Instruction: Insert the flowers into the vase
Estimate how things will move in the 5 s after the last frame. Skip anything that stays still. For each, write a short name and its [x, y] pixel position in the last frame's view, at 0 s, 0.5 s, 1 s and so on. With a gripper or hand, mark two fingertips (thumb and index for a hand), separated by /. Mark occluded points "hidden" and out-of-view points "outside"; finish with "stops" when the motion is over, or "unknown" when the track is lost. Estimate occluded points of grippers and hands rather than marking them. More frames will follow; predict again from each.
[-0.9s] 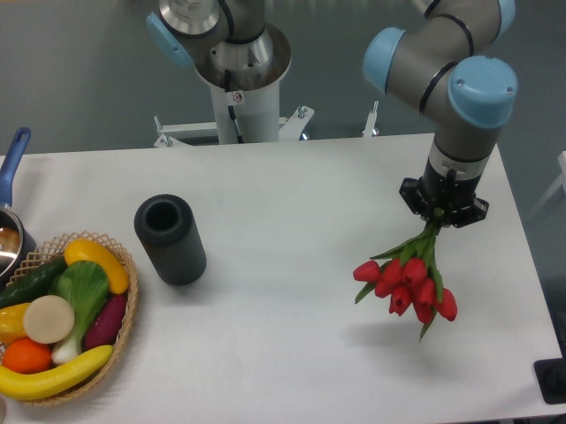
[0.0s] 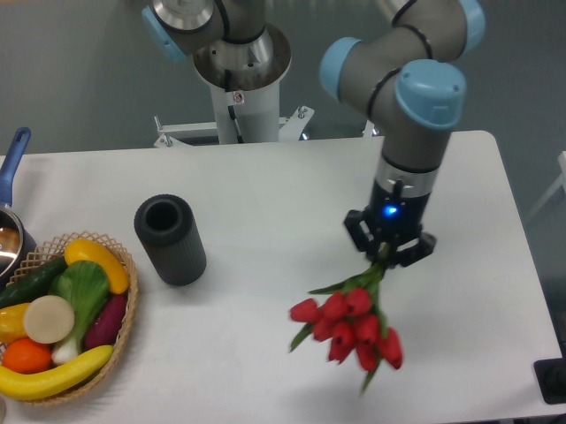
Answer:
red tulip bouquet: [350, 319] [249, 292] [157, 244] [116, 179] [100, 140] [99, 144] [102, 155] [111, 179] [123, 200] [133, 211] [133, 209]
gripper: [380, 271]/[380, 271] [283, 278]/[283, 278] [196, 258]/[196, 258] [144, 198]/[144, 198] [131, 178]/[130, 177] [127, 174]/[125, 172] [130, 186]/[127, 182] [140, 206]/[135, 198] [161, 228]/[142, 200] [186, 228]/[154, 186] [245, 209]/[204, 173]

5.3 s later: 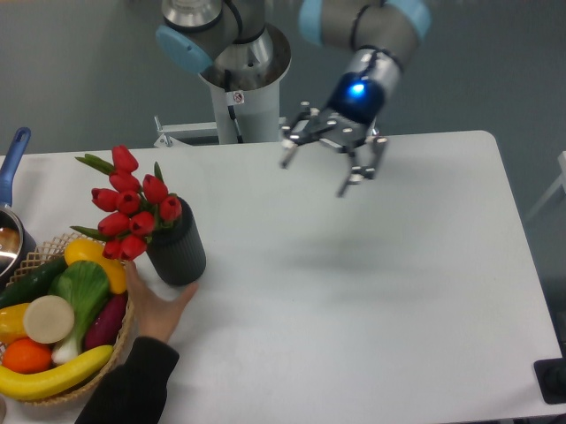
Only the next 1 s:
red tulip bouquet: [134, 208] [133, 213] [134, 251]
dark cylindrical vase: [171, 239] [171, 243] [179, 275]
human hand: [195, 285]/[129, 261] [196, 266]/[139, 253] [200, 299]/[145, 285]
gripper: [327, 192]/[277, 165] [431, 209]/[376, 191] [474, 205]/[421, 197]

